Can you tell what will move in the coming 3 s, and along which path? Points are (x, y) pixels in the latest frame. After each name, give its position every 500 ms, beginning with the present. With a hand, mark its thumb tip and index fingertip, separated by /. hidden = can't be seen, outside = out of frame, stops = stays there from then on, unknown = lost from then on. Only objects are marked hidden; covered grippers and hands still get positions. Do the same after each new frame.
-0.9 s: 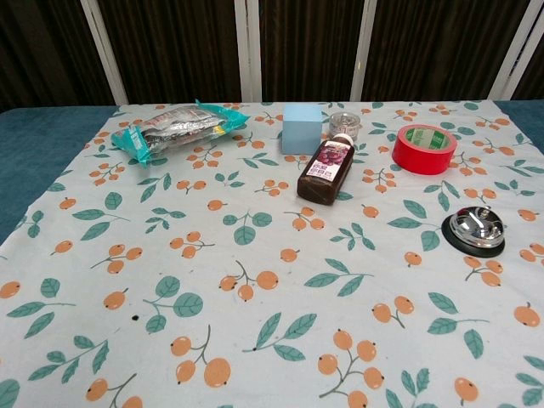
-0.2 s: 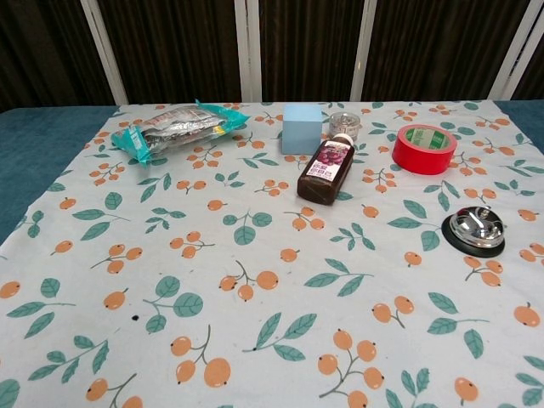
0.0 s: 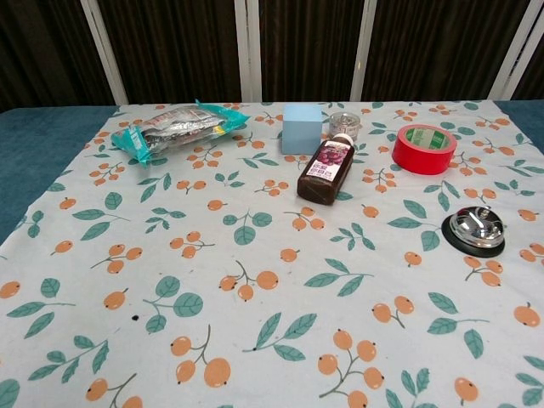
right robot hand: outside (542, 174)/(524, 136) (513, 190)/(453, 159) (476, 207)/(427, 181) (457, 205)/(412, 178) (507, 134)/(451, 90) outside

